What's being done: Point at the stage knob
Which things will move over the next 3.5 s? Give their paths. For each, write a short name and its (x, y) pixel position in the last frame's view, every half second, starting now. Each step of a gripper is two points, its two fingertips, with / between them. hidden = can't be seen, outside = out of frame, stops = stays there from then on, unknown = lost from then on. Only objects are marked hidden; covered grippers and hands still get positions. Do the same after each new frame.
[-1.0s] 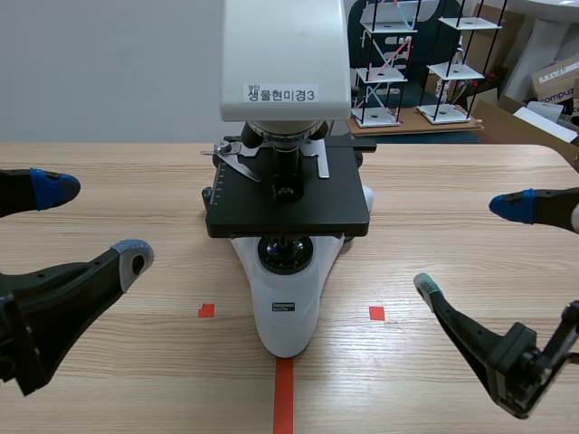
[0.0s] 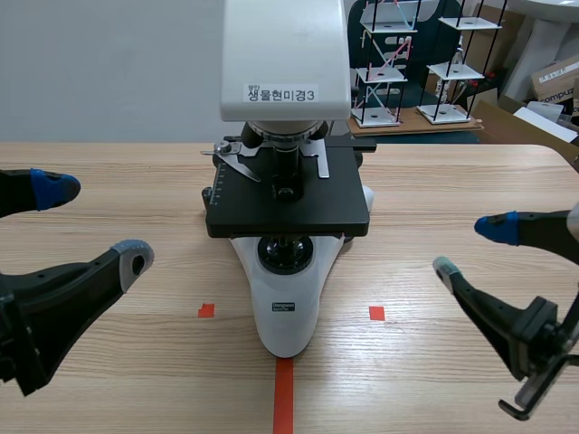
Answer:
right gripper: (477, 225)/(438, 261) (453, 249)/(448, 250) (396, 253)/(392, 253) (378, 235)/(373, 238) (359, 218)/(354, 223) (356, 214)/(350, 220) stops

